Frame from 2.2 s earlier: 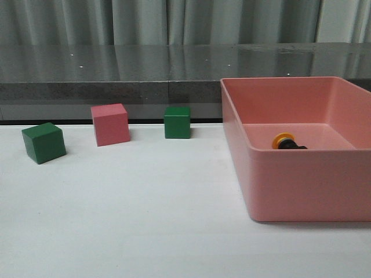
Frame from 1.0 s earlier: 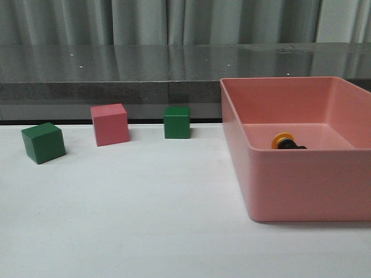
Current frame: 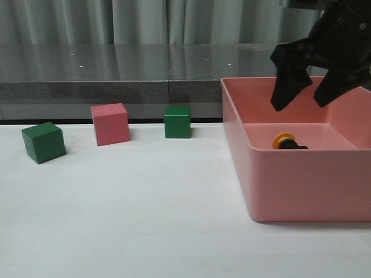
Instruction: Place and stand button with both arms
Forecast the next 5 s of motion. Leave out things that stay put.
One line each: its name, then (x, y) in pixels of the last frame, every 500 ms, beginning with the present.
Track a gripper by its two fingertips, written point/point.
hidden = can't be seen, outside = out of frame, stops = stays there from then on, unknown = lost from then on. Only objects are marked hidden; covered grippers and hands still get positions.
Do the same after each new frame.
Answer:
yellow push button switch: (292, 147) (294, 132) (281, 125) (202, 146) (123, 167) (126, 180) stops
robot's right gripper: (280, 103)/(314, 102) (283, 161)/(313, 158) (276, 96)/(298, 93) (152, 88)/(161, 72) (129, 180)/(134, 161) (125, 181)/(133, 154) (162, 48)/(162, 48) outside outside stops

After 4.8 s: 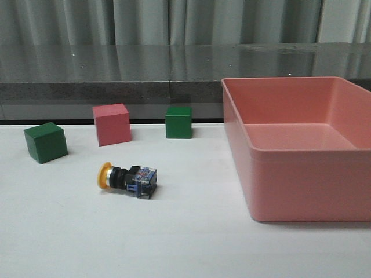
yellow push button switch: (126, 180) (126, 180) (126, 180) (126, 180) (126, 180) (126, 180) (124, 185) (102, 142) (94, 148) (92, 154) (92, 161)
robot's left gripper: outside (27, 27)/(38, 33) (96, 91)/(110, 103) (121, 116)/(117, 127) (115, 131)/(105, 148) (122, 176)/(111, 195) (120, 185)/(116, 195) (92, 117)/(84, 128) (89, 124)/(76, 136) (91, 143)/(78, 155) (96, 139)/(75, 160)

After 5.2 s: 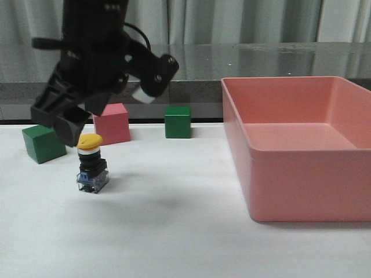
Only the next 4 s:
robot's left gripper: (91, 115)/(69, 138) outside outside outside outside stops

